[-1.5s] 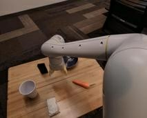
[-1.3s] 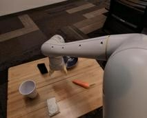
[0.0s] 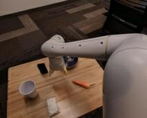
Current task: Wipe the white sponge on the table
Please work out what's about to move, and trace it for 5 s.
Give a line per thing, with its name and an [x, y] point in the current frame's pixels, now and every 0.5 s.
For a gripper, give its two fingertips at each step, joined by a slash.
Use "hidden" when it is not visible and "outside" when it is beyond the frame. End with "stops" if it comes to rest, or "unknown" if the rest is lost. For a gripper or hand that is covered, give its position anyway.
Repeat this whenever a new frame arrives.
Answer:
robot's right gripper: [52, 77]/[66, 76] [52, 77]/[66, 76] [52, 77]/[66, 76] [52, 77]/[66, 76] [52, 77]/[66, 76] [49, 81]/[63, 78] [42, 92]/[57, 88] [39, 96]/[54, 91] [39, 103]/[55, 97] [41, 107]/[56, 101] [44, 112]/[58, 104]

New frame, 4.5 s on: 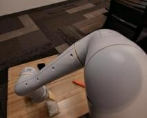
white sponge: [53, 107] [53, 107] [53, 107] [57, 104] [62, 102] [68, 107] [58, 111] [47, 107] [58, 100] [69, 101] [73, 103]
black and orange snack bar: [42, 69] [42, 69] [42, 69] [42, 69] [42, 69] [42, 69] [42, 69] [42, 69] hidden [44, 80] [44, 80]
robot's right gripper: [41, 107]/[56, 101] [44, 112]/[58, 104] [50, 110]/[57, 106] [53, 104]/[54, 104] [60, 101]/[61, 101] [71, 107]/[72, 106] [56, 113]/[57, 112] [45, 105]/[46, 104] [59, 100]/[60, 99] [74, 102]/[75, 101] [72, 103]/[77, 101]

